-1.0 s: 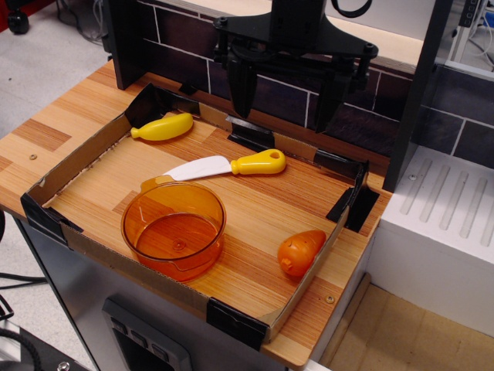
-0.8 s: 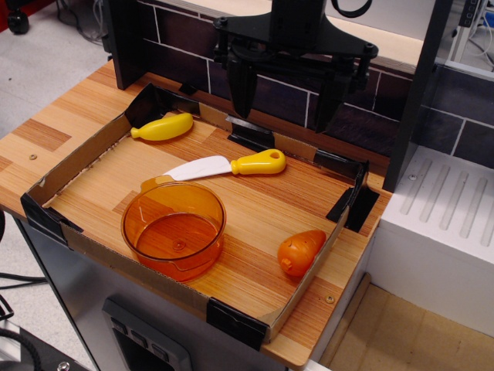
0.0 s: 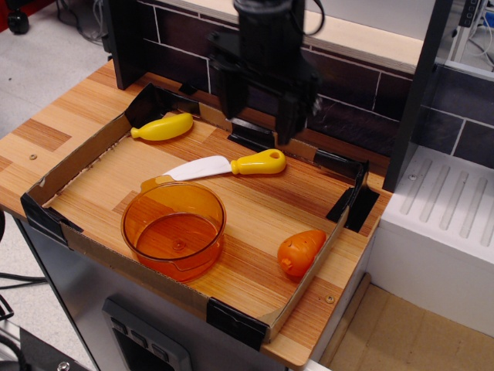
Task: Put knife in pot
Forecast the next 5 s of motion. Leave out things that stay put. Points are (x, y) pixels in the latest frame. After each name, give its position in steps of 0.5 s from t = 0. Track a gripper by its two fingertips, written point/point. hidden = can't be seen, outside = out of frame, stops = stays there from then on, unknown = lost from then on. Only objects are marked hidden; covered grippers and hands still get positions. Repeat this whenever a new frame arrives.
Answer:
toy knife with yellow handle: (223, 165) (223, 165) (223, 165) (222, 165) (218, 175) (208, 153) (188, 144) (149, 185) (110, 227) (138, 230) (144, 230)
black robot gripper: (231, 117)/(283, 144) (241, 139)/(283, 166) (243, 151)/(280, 179) (242, 156)/(276, 182) (248, 161)/(271, 181) (244, 141)/(267, 161) (233, 134)/(255, 157) (196, 171)/(218, 199) (159, 207)/(180, 242) (169, 175)/(202, 212) (169, 130)/(209, 163)

